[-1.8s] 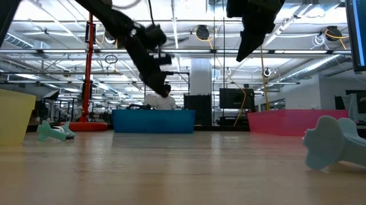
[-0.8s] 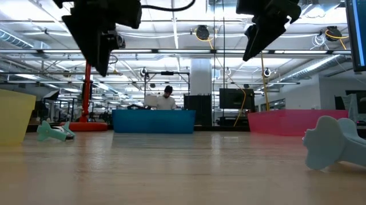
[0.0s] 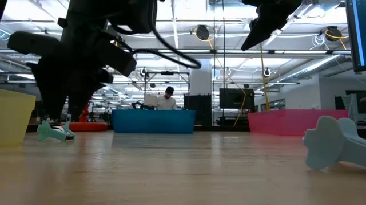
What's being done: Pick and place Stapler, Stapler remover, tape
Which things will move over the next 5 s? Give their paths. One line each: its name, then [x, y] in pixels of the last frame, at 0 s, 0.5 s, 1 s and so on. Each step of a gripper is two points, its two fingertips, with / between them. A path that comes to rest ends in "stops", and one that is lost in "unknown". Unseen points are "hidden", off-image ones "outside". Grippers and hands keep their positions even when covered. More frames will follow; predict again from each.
green staple remover: [55, 132] [55, 132] [61, 132] [83, 132] [103, 132] [106, 132] stops
robot's left gripper: [70, 118]/[49, 118] [63, 129]/[43, 132] [73, 135]/[70, 135] [84, 138]/[84, 138] [120, 134]/[120, 134] [118, 134]/[118, 134] [116, 130]/[115, 130] [116, 122]/[114, 122] [114, 123]/[111, 123] [111, 125]/[109, 123] [106, 127]/[104, 125]

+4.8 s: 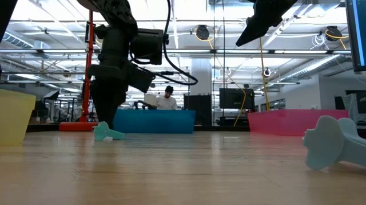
green staple remover: [107, 132] [107, 132] [107, 132] [107, 132] [107, 132] [105, 132] [102, 132] [106, 130] [110, 128] [161, 92] [204, 62]
robot's left gripper: [105, 128]/[101, 125] [104, 127]/[104, 123] [102, 127]/[100, 123] [102, 127]/[102, 123] [104, 124]/[107, 122] [95, 131]/[98, 128] [95, 132]/[97, 129] [98, 131]/[98, 131] [101, 129]/[101, 129] [146, 99]/[146, 99] [205, 61]/[205, 61]
robot's right gripper: [240, 40]/[238, 46] [240, 40]/[238, 46] [240, 41]/[237, 46] [240, 40]/[237, 46] [235, 36]/[233, 41] [235, 36]/[233, 42] [235, 36]/[233, 42] [235, 36]/[233, 42] [235, 36]/[233, 42] [235, 36]/[233, 42] [263, 17]/[260, 26]

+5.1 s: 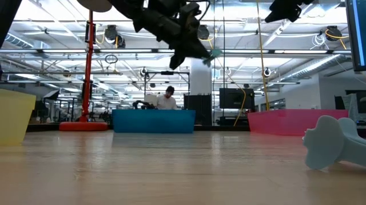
green staple remover: [212, 56] [220, 35] [228, 14] [232, 6] [233, 6] [234, 5] [234, 5] [239, 15] [265, 56] hidden hidden
robot's left gripper: [209, 57]/[209, 57] [221, 31]/[221, 31] [228, 6]/[228, 6] [231, 1]/[231, 1] [231, 1]/[231, 1] [232, 1]/[232, 1] [232, 2]/[232, 1] [229, 11]/[230, 3] [222, 21]/[222, 4] [215, 47]/[219, 32] [215, 47]/[219, 33]
robot's right gripper: [268, 13]/[265, 23] outside/[252, 9] [250, 5]/[248, 16] outside/[239, 14] outside/[237, 8] [238, 2]/[238, 3] [238, 2]/[238, 2] [238, 5]/[238, 5] [261, 52]/[261, 52] [298, 103]/[298, 103] [308, 115]/[308, 115]

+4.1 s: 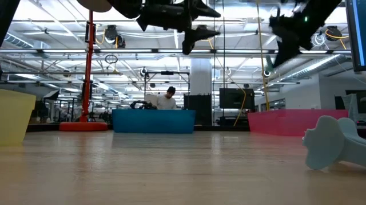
robot's left gripper: [219, 29]/[220, 12] [214, 47]/[219, 33] [214, 47]/[219, 33] [215, 47]/[219, 33] [213, 49]/[217, 33] [206, 58]/[210, 42] [147, 41]/[141, 23] [118, 36]/[107, 16] [116, 35]/[104, 15] stops
robot's right gripper: [271, 66]/[271, 66] [300, 108]/[300, 108] [308, 115]/[308, 115] [307, 111]/[307, 110] [288, 61]/[288, 62] [293, 17]/[293, 17] outside [329, 5]/[329, 5] [326, 81]/[326, 81] [327, 80]/[332, 86] [325, 80]/[342, 101]

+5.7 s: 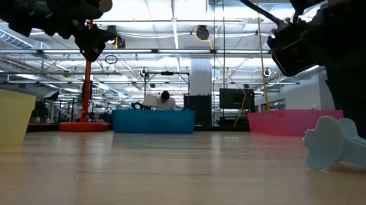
pale blue staple remover: [339, 143] [335, 138] [288, 93] [250, 57] hidden hidden hidden hidden hidden hidden hidden
robot's left gripper: [115, 34]/[103, 14] [113, 30]/[99, 8] [91, 3]/outside [88, 12]/outside [100, 37]/[92, 23] [98, 57]/[94, 46] [98, 60]/[94, 48] [98, 60]/[94, 47] [95, 50]/[87, 37] [93, 49]/[83, 36] [93, 49]/[82, 36]
robot's right gripper: [343, 107]/[356, 126] [328, 136]/[335, 146] [319, 128]/[321, 130] [254, 62]/[256, 63] [277, 77]/[278, 77] [285, 101]/[286, 101] [284, 119]/[286, 119] [270, 104]/[274, 105] [258, 45]/[260, 48] [259, 49]/[260, 53] [280, 41]/[279, 46]

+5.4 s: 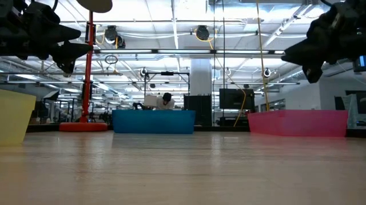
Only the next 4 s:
robot's right gripper: [282, 54]/[281, 59] [288, 62]/[286, 65] [286, 68]/[285, 70] stops

